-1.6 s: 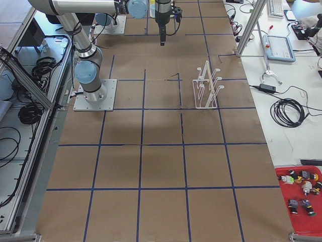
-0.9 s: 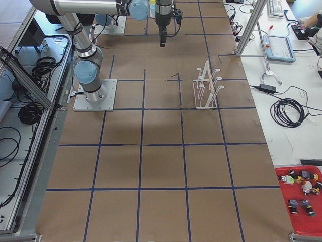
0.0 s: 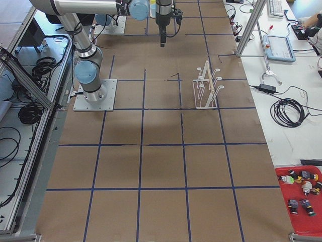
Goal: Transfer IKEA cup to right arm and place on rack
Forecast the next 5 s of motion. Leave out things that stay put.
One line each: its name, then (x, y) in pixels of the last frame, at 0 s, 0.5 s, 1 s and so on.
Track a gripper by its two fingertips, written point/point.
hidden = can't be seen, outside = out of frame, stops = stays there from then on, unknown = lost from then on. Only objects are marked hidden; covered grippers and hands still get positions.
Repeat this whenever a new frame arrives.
robot's left gripper: outside outside outside outside outside (170, 1)/(171, 6) (170, 7)/(170, 13) (170, 9)/(171, 13) (171, 9)/(171, 10) (172, 1)/(172, 1) outside
robot's right gripper: (161, 37)/(162, 47) (161, 37)/(162, 47) (161, 37)/(162, 47) (161, 37)/(162, 47) (163, 35)/(164, 46) (175, 25)/(176, 37) (183, 13)/(182, 27) (182, 8)/(180, 24) (182, 9)/(179, 25) (183, 11)/(179, 26) (180, 14)/(176, 29)

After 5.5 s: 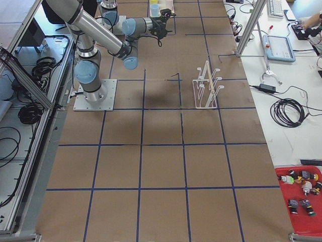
robot's left gripper: outside outside (190, 4)/(190, 4) (181, 12)/(181, 12) (179, 13)/(179, 13) (177, 15)/(177, 15) stops
robot's right gripper: (176, 16)/(172, 30) (176, 16)/(173, 30) (176, 16)/(172, 30) (177, 17)/(172, 29) (178, 18)/(172, 30) (178, 20)/(172, 31) (182, 17)/(175, 29) (185, 15)/(178, 27) (188, 13)/(181, 24) stops

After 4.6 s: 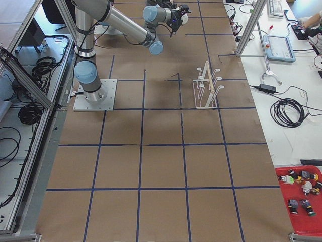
white cup: (182, 16) (182, 16) (182, 16) (182, 16) (182, 16) (184, 18) (189, 22) (194, 26) (202, 31) (209, 38) (214, 47)
robot's left gripper: (177, 15)/(176, 15) (177, 15)/(176, 15) (177, 15)/(176, 15) (179, 14)/(176, 15) (183, 12)/(175, 14) (186, 6)/(177, 8) (190, 1)/(183, 3) outside outside/(201, 1) outside outside
robot's right gripper: (190, 13)/(183, 24) (190, 13)/(183, 24) (189, 15)/(184, 23) (189, 15)/(184, 22) (189, 15)/(184, 22) (190, 16)/(185, 23) (192, 17)/(187, 24) (200, 23)/(195, 32) (208, 28)/(206, 38) (216, 36)/(216, 45) (225, 44)/(227, 52)

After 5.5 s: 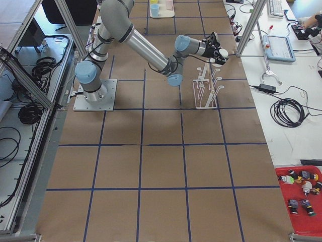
white cup: (220, 56) (220, 63) (217, 69) (215, 74) stops
robot's left gripper: outside outside outside/(154, 2) (155, 5)/(155, 11) (156, 9)/(155, 14) (156, 10)/(156, 12) outside outside outside outside outside
robot's right gripper: (226, 52)/(229, 59) (226, 58)/(228, 66) (224, 62)/(226, 69) (223, 60)/(225, 71) (225, 48)/(228, 60) (219, 29)/(224, 40) (204, 17)/(206, 31) (191, 11)/(192, 26) (186, 11)/(185, 27) (185, 13)/(182, 29) (182, 18)/(178, 32)

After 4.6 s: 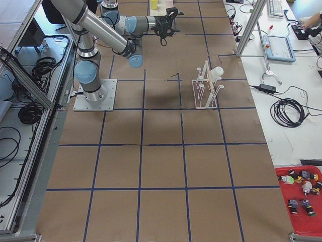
light blue cup: hidden (193, 5) (192, 7) (189, 10) (186, 13) stops
robot's left gripper: outside outside (187, 7)/(187, 7) (183, 11)/(183, 11) (181, 13)/(181, 13) stops
robot's right gripper: (184, 15)/(181, 30) (182, 18)/(178, 32) (183, 18)/(179, 31) (183, 19)/(178, 31) (185, 18)/(178, 29) (188, 16)/(180, 26) (190, 14)/(182, 24) (191, 13)/(183, 23) (192, 11)/(183, 21) stops

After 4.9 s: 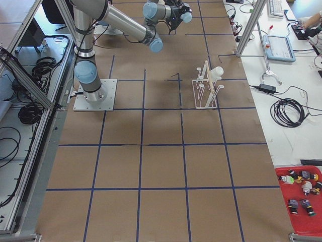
light blue cup: (185, 14) (185, 15) (192, 19) (198, 23) (205, 28) (218, 38) (224, 49) (227, 62) (229, 74) (227, 82) (223, 88)
robot's left gripper: (181, 13)/(180, 13) (184, 12)/(179, 13) (187, 9)/(177, 10) (191, 3)/(182, 3) outside outside outside outside/(175, 1) outside stops
robot's right gripper: (191, 12)/(185, 20) (191, 12)/(185, 20) (192, 12)/(186, 20) (200, 16)/(194, 24) (212, 23)/(207, 34) (222, 32)/(219, 44) (231, 47)/(231, 58) (236, 63)/(238, 73) (235, 72)/(236, 81) (232, 77)/(233, 86) (227, 79)/(228, 88)

